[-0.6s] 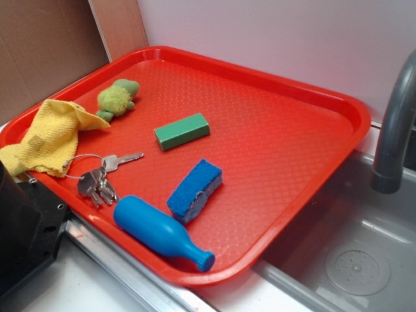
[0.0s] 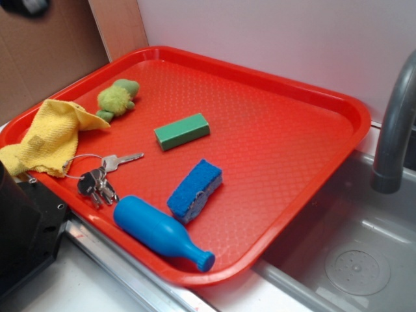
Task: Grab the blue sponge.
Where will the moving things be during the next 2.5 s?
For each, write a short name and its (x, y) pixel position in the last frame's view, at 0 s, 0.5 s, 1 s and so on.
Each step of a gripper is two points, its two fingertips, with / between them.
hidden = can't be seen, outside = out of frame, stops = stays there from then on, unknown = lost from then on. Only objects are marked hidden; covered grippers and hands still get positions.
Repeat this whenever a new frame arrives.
blue sponge: (195, 191) (195, 191) (195, 191) (187, 180) (146, 127) (86, 0)
robot's right gripper: (5, 2)/(40, 12) (104, 123)/(148, 140) (167, 163)/(213, 180) (200, 188)/(243, 209) (158, 117)/(181, 129) outside

